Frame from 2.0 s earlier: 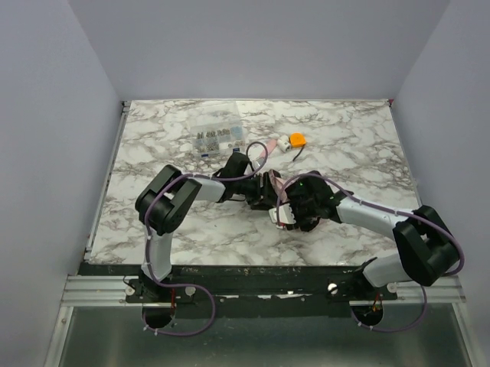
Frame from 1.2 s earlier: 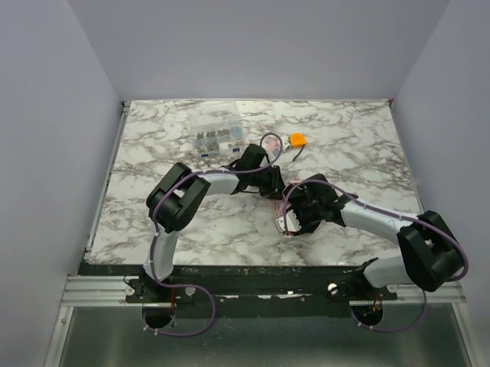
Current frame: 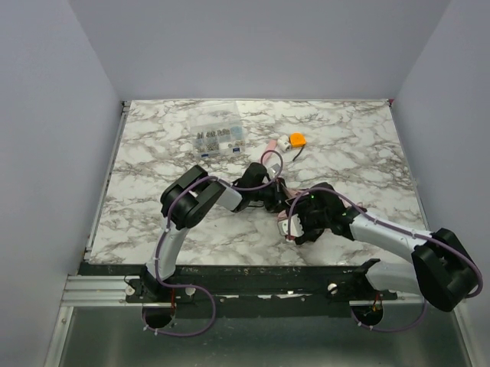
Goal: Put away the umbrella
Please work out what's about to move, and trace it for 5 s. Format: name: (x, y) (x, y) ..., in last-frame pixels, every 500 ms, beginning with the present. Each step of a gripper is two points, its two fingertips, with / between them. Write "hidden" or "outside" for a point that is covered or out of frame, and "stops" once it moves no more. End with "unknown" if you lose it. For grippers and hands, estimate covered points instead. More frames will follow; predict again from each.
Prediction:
pink folded umbrella: (306, 209) (306, 210) (306, 211) (306, 211) (302, 208) (291, 201) (290, 200) (291, 199) (293, 205) (295, 210) (296, 212)
robot's left gripper: (297, 211)/(297, 211) (294, 212)/(294, 212) (294, 212)/(294, 212) (293, 210)/(293, 210) (293, 210)/(293, 210) (283, 206)/(285, 204) (264, 188)/(270, 180) (257, 187)/(263, 183) (274, 204)/(277, 203) (278, 211)/(282, 209) (238, 174)/(251, 174)
robot's right gripper: (294, 228)/(289, 210) (295, 229)/(289, 205) (297, 235)/(288, 210) (297, 234)/(286, 209) (289, 227)/(281, 202) (283, 216)/(280, 205) (287, 219)/(283, 209) (288, 220)/(283, 210) (284, 229)/(279, 219) stops

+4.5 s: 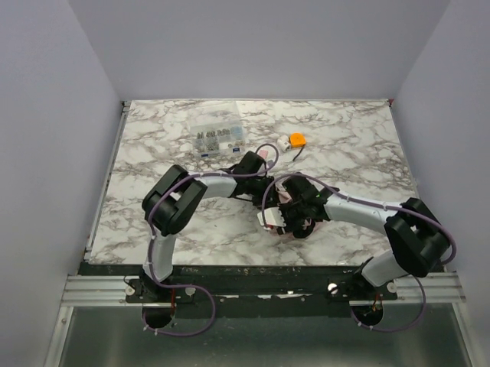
pink folded umbrella: (295, 209) (296, 212) (296, 214) (297, 216) (297, 213) (302, 206) (306, 201) (307, 198) (308, 202) (304, 201) (300, 199)
robot's left gripper: (279, 211)/(283, 210) (242, 175)/(253, 174) (246, 203)/(259, 228) (268, 210)/(274, 236) (281, 214)/(283, 229) (289, 221)/(290, 227) (292, 214)/(293, 220) (291, 211)/(292, 215) (288, 213)/(289, 215) (287, 215)/(289, 217) (281, 212)/(285, 217)
robot's right gripper: (285, 228)/(281, 218) (284, 228)/(281, 219) (281, 229)/(278, 221) (280, 230)/(278, 223) (281, 228)/(279, 221) (294, 221)/(289, 204) (308, 212)/(303, 188) (304, 212)/(301, 186) (306, 195)/(304, 167) (303, 221)/(299, 196) (297, 211)/(296, 206)

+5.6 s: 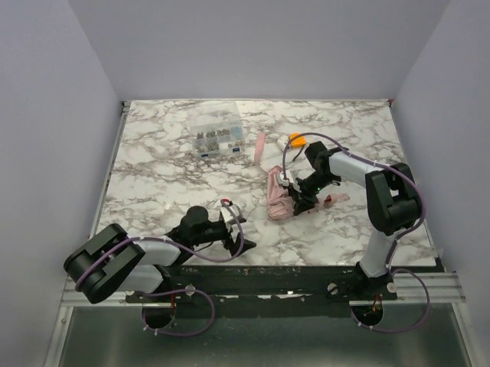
pink folded umbrella: (295, 199) (295, 212) (297, 213) (296, 209) (293, 206) (290, 204) (288, 205) (286, 208) (287, 213) (289, 220) (288, 215)
robot's left gripper: (248, 220)/(257, 242) (272, 207)/(278, 234) (282, 219)/(282, 227) (283, 220)/(284, 224) (284, 217)/(285, 219) (280, 216)/(282, 216) (265, 204)/(275, 207) (238, 210)/(250, 223) (265, 209)/(273, 236) (281, 227)/(281, 235) (283, 222)/(284, 229)
robot's right gripper: (295, 215)/(293, 210) (290, 227)/(289, 224) (290, 229)/(288, 223) (306, 195)/(306, 175) (300, 216)/(293, 189) (289, 215)/(286, 201) (286, 212)/(283, 204) (285, 217)/(282, 210) (286, 230)/(284, 224) (290, 236)/(288, 231) (307, 196)/(308, 171)

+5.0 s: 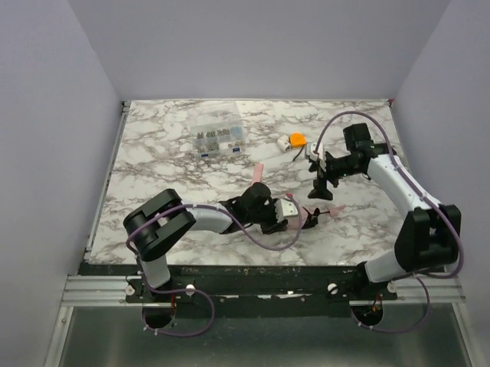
robot's left gripper: (283, 222)/(284, 229) (282, 221)/(283, 225) (276, 214)/(279, 215) (255, 192)/(269, 196) (242, 199)/(249, 197) (260, 190)/(260, 190) (269, 190)/(269, 190) (268, 181)/(271, 179) (259, 164)/(266, 162) (246, 192)/(258, 195) (255, 177)/(270, 185)
robot's right gripper: (307, 196)/(308, 171) (295, 233)/(286, 208) (282, 215)/(279, 208) (281, 216)/(278, 209) (281, 217)/(278, 210) (281, 217)/(278, 210) (282, 221)/(279, 214) stops

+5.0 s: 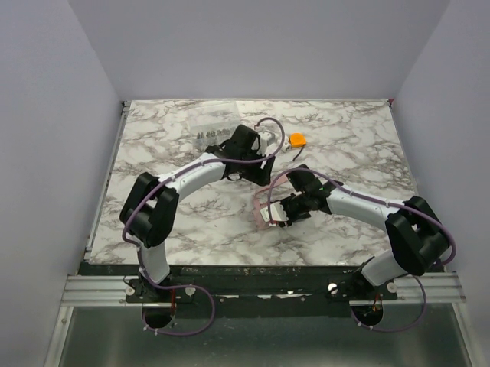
robot's left gripper: (255, 175)/(270, 182) (252, 191)/(261, 195) (257, 193)/(257, 193) (252, 186)/(253, 185) (238, 179)/(239, 178) (242, 165)/(251, 164) (243, 176)/(248, 177) (233, 185)/(233, 185) (248, 169)/(248, 169) (233, 164)/(236, 162) (211, 167)/(229, 178)

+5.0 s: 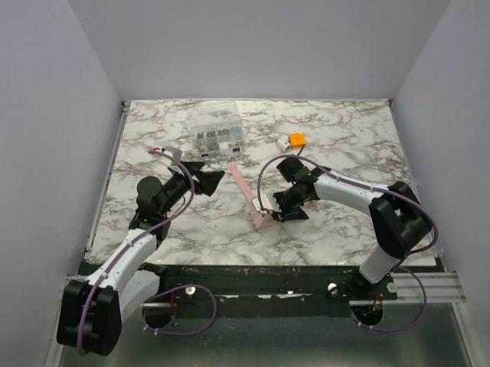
pink folded umbrella: (280, 210) (280, 211) (281, 211) (282, 211) (286, 208) (292, 204) (292, 203) (290, 202) (284, 201) (280, 202) (279, 203)
robot's left gripper: (206, 163)/(225, 171) (250, 214)/(257, 240) (267, 213)/(269, 236) (266, 215)/(269, 231) (270, 221)/(271, 222) (275, 213)/(276, 214) (279, 215)/(280, 215) (270, 212)/(274, 213) (241, 203)/(251, 206) (249, 225)/(258, 240) (253, 214)/(263, 230)
robot's right gripper: (278, 222)/(275, 215) (274, 223)/(272, 217) (272, 225)/(270, 220) (274, 223)/(273, 218) (279, 219)/(277, 207) (290, 205)/(288, 185) (298, 223)/(286, 200) (285, 209)/(282, 204) (284, 211)/(280, 205) (279, 214)/(276, 207) (278, 216)/(276, 209)

